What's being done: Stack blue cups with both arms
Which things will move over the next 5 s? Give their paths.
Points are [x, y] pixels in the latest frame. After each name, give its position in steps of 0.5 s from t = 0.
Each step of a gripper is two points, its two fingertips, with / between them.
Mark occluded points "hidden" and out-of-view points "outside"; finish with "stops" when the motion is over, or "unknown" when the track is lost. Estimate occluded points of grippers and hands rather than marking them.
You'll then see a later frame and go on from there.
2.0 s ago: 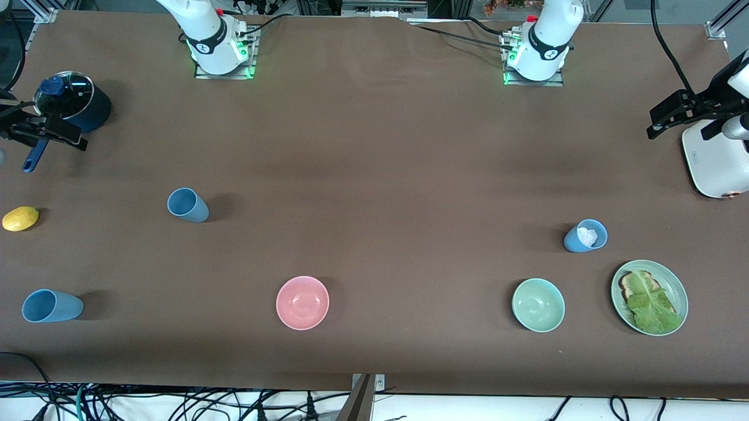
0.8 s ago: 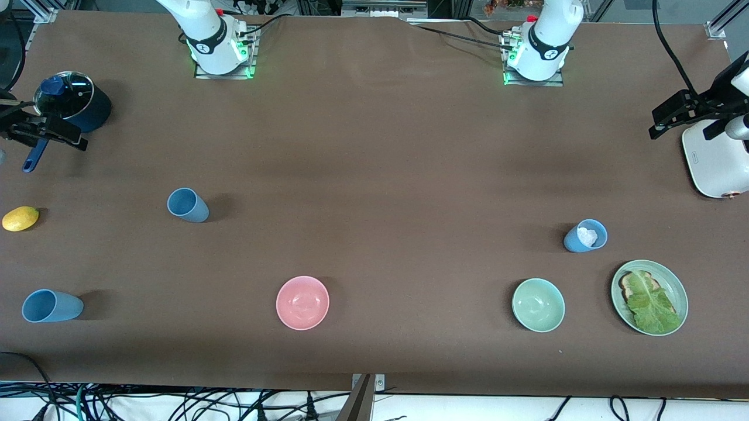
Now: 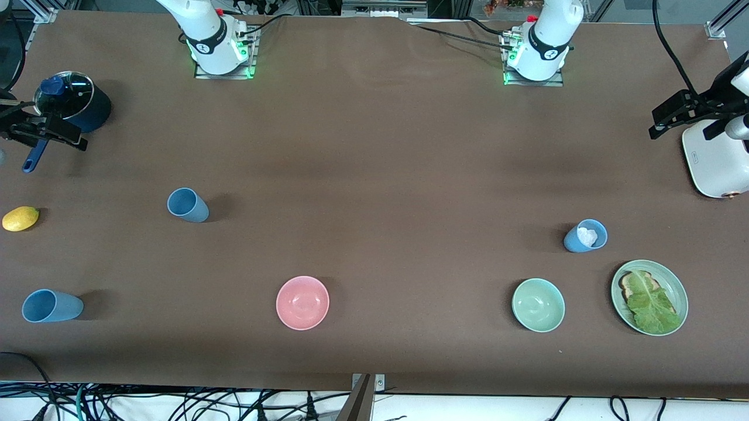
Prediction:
robot's left gripper: [653, 134]/[703, 135] [653, 134]/[703, 135] [651, 134]/[701, 135] [650, 134]/[701, 135] [646, 136]/[696, 137] [634, 152]/[682, 154] [623, 188]/[668, 190] [615, 223]/[657, 225] [605, 238]/[644, 239] [603, 240]/[640, 242] [598, 236]/[634, 240]

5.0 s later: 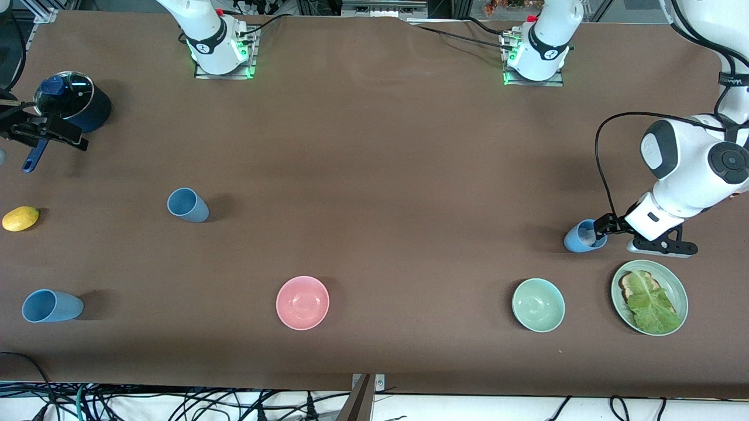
blue cup with crumpled white paper: [585, 236] [585, 236] [586, 236] [587, 236] [588, 236] [588, 234] [588, 235] [586, 239] [582, 243] [543, 232] [485, 212]
robot's left gripper: [598, 236]/[634, 240] [594, 230]/[629, 234] [593, 223]/[627, 227] [588, 223]/[620, 225] [588, 229]/[619, 230] [591, 235]/[617, 235] [602, 237]/[604, 237] [606, 243]/[608, 243] [603, 248]/[605, 248] [566, 234]/[568, 233] [494, 210]/[496, 210]

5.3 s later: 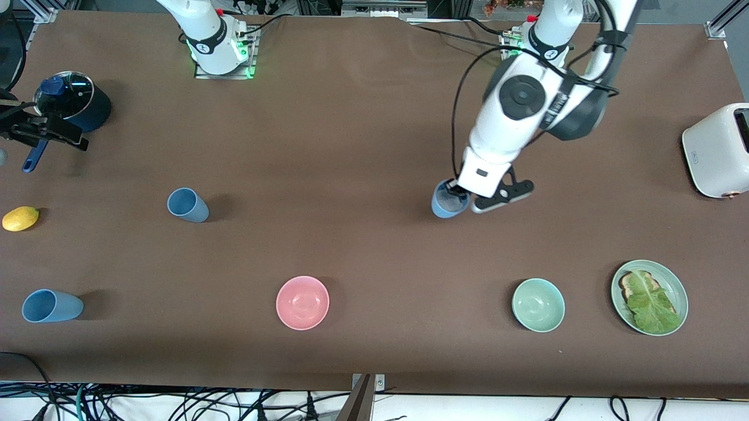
blue cup with crumpled white paper: [451, 200] [404, 174] [376, 163] [369, 171] [361, 180] [361, 188] stops
robot's left gripper: [460, 194]/[462, 194] [415, 166]/[417, 166] [387, 154]/[388, 153] [367, 159]/[368, 158] [366, 174]/[368, 173] [372, 182]/[373, 181] [373, 182]/[374, 181] [370, 184]/[377, 180] [368, 185]/[378, 178] [368, 179]/[391, 163] [392, 177]/[423, 157]
robot's right gripper: [39, 143]/[84, 147] [39, 143]/[84, 147] [39, 143]/[84, 147] [39, 143]/[84, 147] [40, 143]/[85, 147] [40, 143]/[85, 147] [94, 164]/[136, 164] [156, 197]/[193, 196] [178, 209]/[211, 209] [181, 202]/[213, 203] [188, 203]/[212, 203]

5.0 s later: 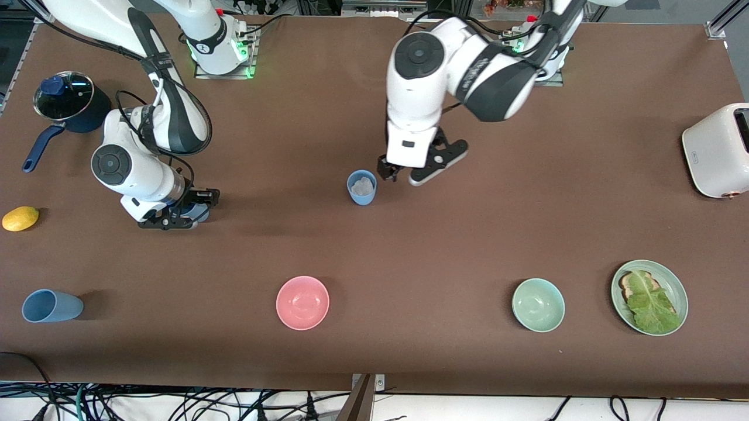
empty blue cup: [190, 207] [192, 207] [231, 205] [287, 198] [341, 188] [357, 184] stops
robot's left gripper: [392, 177]/[423, 157] [465, 172]/[506, 159] [545, 183]/[592, 181] [606, 185]/[655, 190] [633, 184]/[682, 193] [629, 193]/[676, 204] [638, 202]/[687, 215] [643, 206]/[694, 219] [645, 200]/[696, 210] [649, 184]/[700, 194] [645, 176]/[695, 185]
robot's right gripper: [188, 203]/[212, 203] [199, 203]/[201, 203] [217, 204]/[218, 204] [296, 196]/[298, 196] [347, 185]/[349, 185] [365, 179]/[367, 180] [370, 178]/[371, 178] [371, 177]/[372, 178] [375, 173]/[377, 174] [370, 173]/[381, 175] [351, 171]/[386, 177]

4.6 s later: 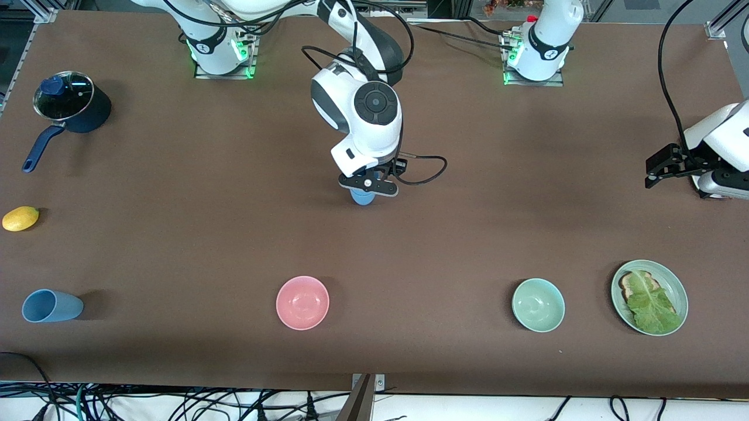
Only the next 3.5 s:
robot's left gripper: [649, 184]/[699, 193] [645, 174]/[694, 183] [645, 175]/[694, 183] [644, 175]/[694, 184] [645, 177]/[695, 183] [641, 175]/[691, 179] stops
robot's right gripper: [366, 172]/[384, 176] [343, 174]/[378, 179] [287, 197]/[325, 200] [211, 207]/[250, 214] [116, 175]/[158, 179] [60, 122]/[106, 128] [59, 133]/[104, 136] [63, 137]/[107, 140]

